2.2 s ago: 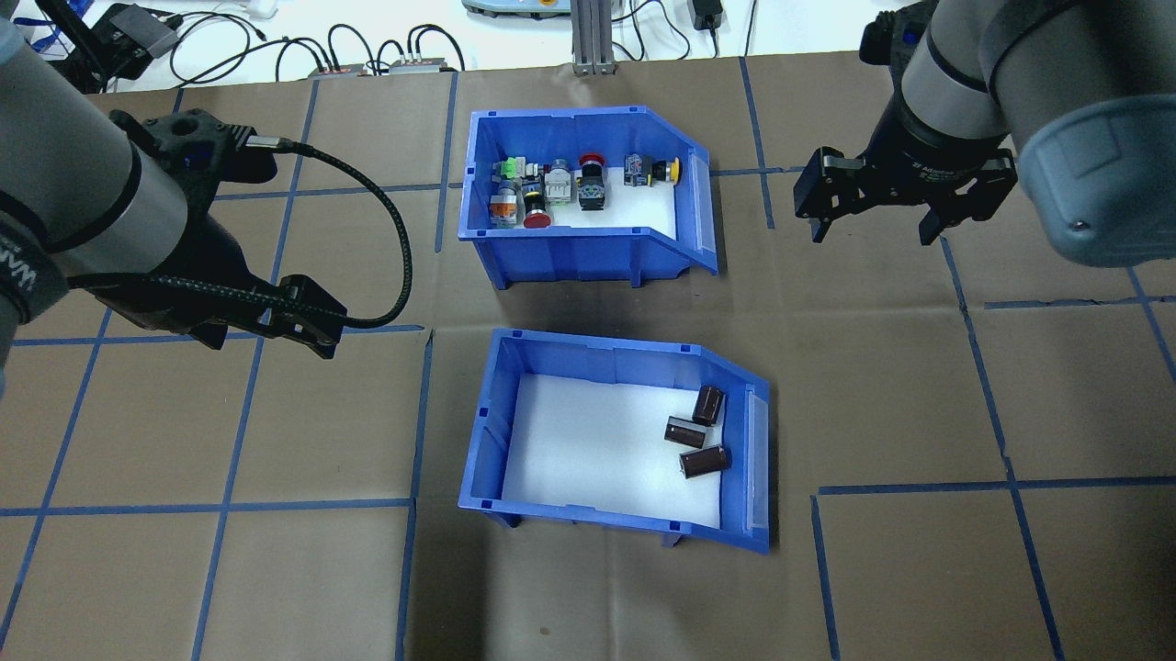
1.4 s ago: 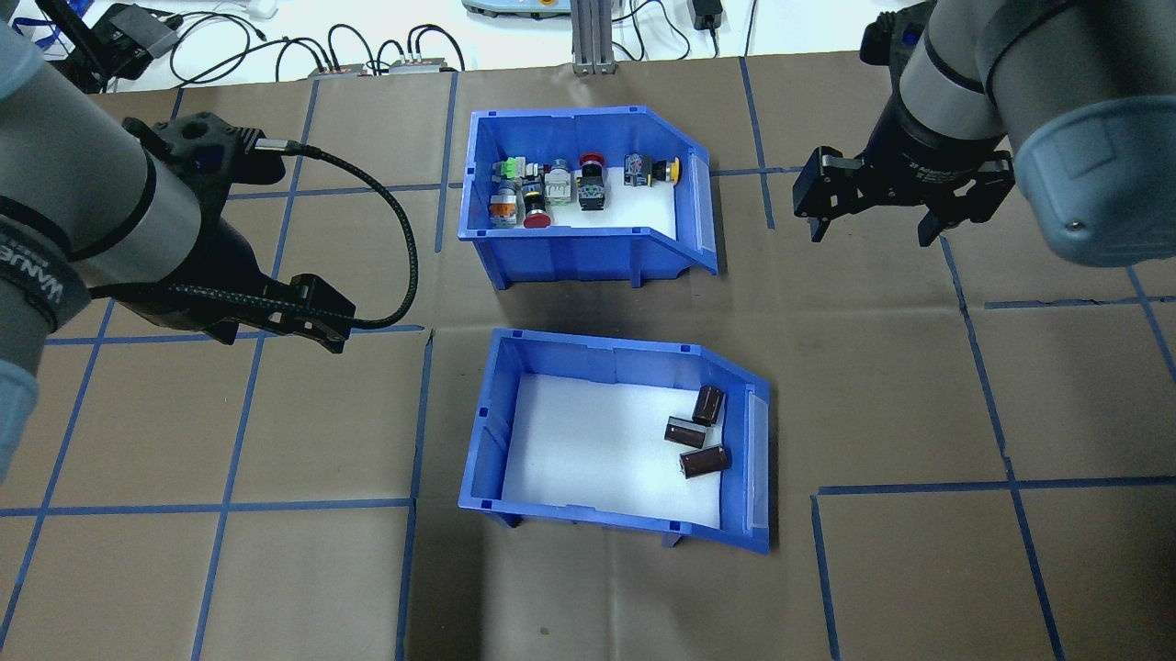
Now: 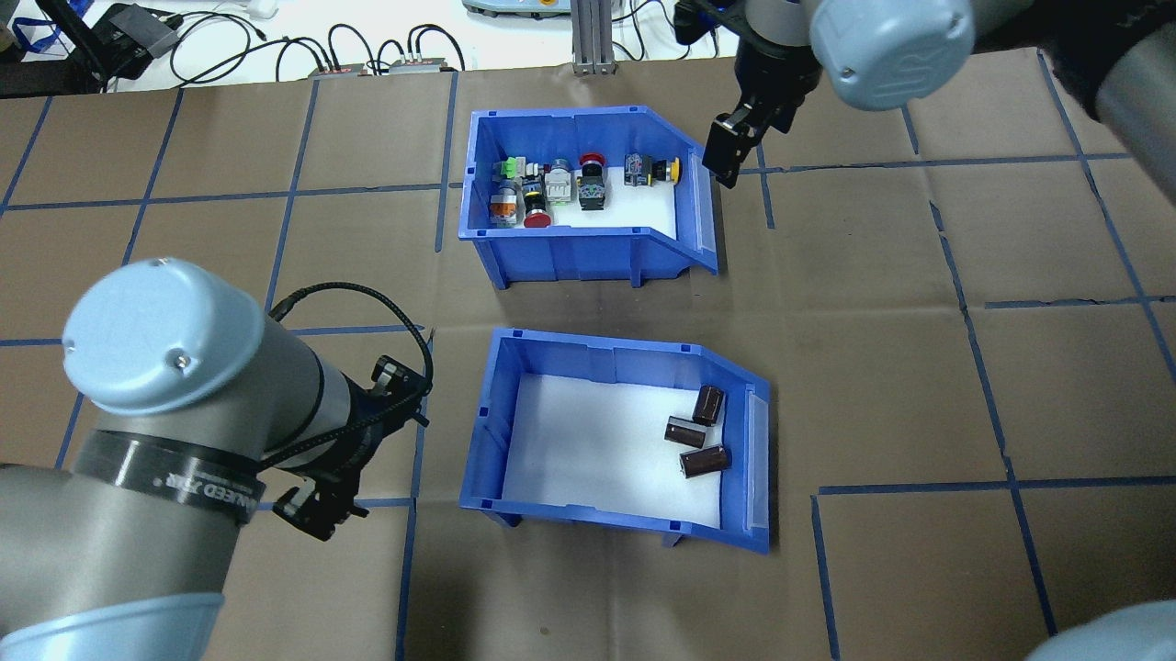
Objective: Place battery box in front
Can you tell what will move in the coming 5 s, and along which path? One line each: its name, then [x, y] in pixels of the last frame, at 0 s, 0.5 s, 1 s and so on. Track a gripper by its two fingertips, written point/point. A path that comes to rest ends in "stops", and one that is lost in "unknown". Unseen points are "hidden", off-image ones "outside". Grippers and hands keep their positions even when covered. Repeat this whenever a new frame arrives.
blue bin with black batteries: [616, 437] [616, 437] [616, 437] [616, 437] [616, 437] [619, 440] [643, 436] [625, 397] [564, 341] [542, 271] [562, 226]
blue bin with colorful push buttons: [586, 195] [586, 195] [586, 195] [586, 195] [586, 195] [586, 198] [589, 186] [656, 143] [764, 107] [874, 113] [920, 160]
robot's left gripper: [359, 505]/[416, 424] [476, 590]/[511, 496] [539, 587]/[565, 499] [555, 583]/[580, 501] [569, 555]/[586, 499] [576, 519]/[576, 517] [605, 518]/[605, 518] [597, 484]/[597, 484] [532, 421]/[532, 421] [509, 350]/[509, 350] [535, 276]/[535, 276]
robot's right gripper: [724, 180]/[774, 130] [602, 174]/[626, 115] [544, 228]/[551, 166] [550, 264]/[552, 205] [560, 278]/[561, 242] [569, 260]/[570, 257] [574, 234]/[574, 231] [635, 186]/[635, 182] [757, 142]/[757, 139] [882, 142]/[881, 139] [962, 187]/[961, 183]

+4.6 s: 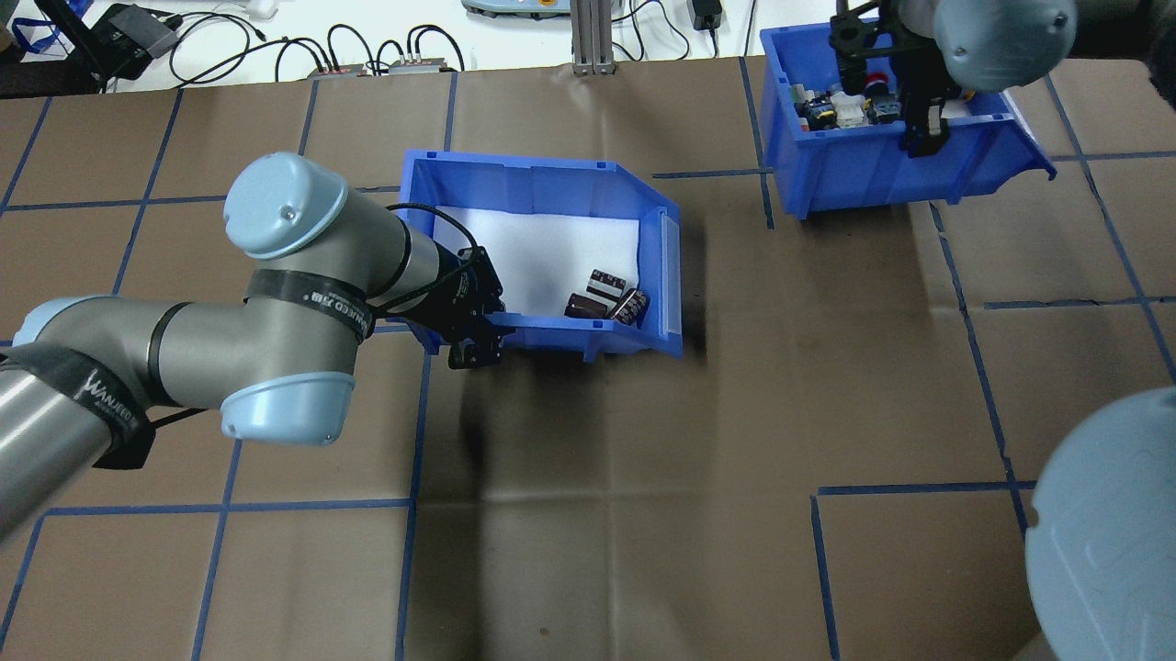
blue bin with black batteries: [538, 253] [569, 218] [598, 186] [606, 191] stops
blue bin with colorful push buttons: [900, 116] [926, 174] [950, 229] [946, 247] [943, 261] [940, 279] [918, 329] [856, 369] [783, 389] [707, 404] [677, 421]
robot's left gripper: [512, 329]/[512, 329] [544, 264]/[544, 264] [579, 244]/[579, 244] [588, 250]/[588, 241] [590, 270]/[588, 211] [583, 252]/[576, 191] [542, 238]/[543, 169] [445, 277]/[483, 202] [322, 305]/[416, 265] [284, 304]/[384, 310] [244, 335]/[343, 344]
robot's right gripper: [908, 149]/[908, 146] [969, 204]/[969, 201] [977, 285]/[976, 281] [968, 318]/[967, 313] [967, 321]/[966, 317] [963, 337]/[962, 333] [940, 398]/[939, 393] [861, 448]/[861, 443] [778, 474]/[778, 468] [695, 482]/[696, 476] [664, 512]/[665, 487]

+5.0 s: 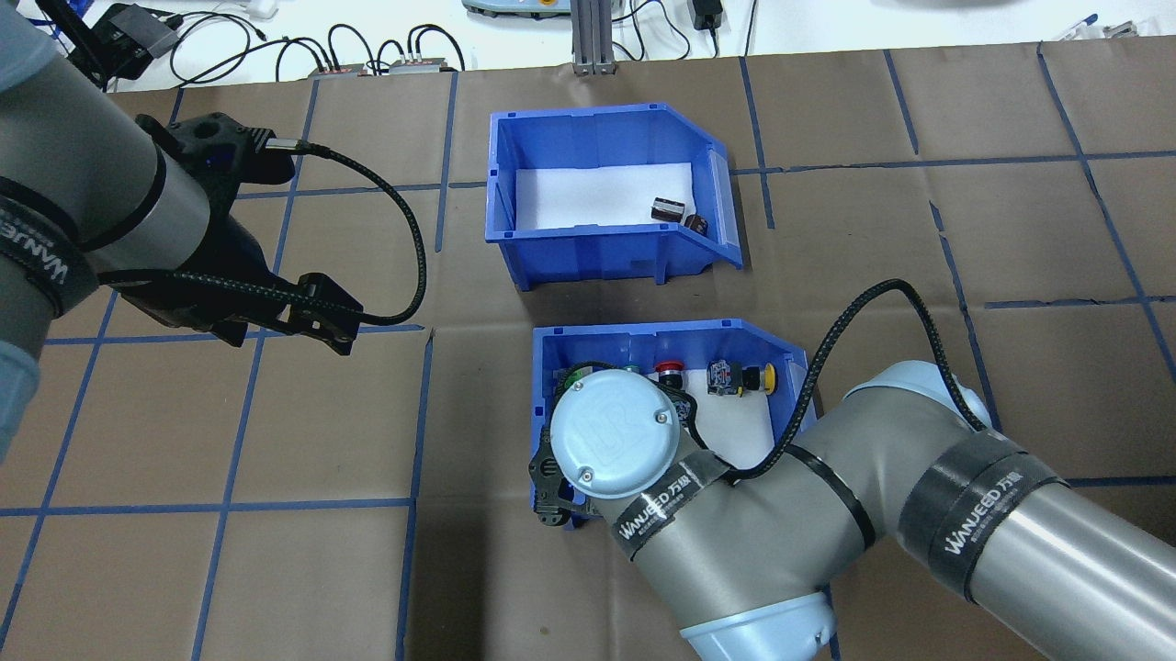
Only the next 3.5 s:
robot's right gripper: [664, 519]/[665, 481] [658, 541]/[664, 456] [655, 510]/[664, 421] [697, 406]/[730, 326] [761, 291]/[841, 251] [815, 219]/[916, 214] [818, 204]/[919, 208] [818, 203]/[919, 207]

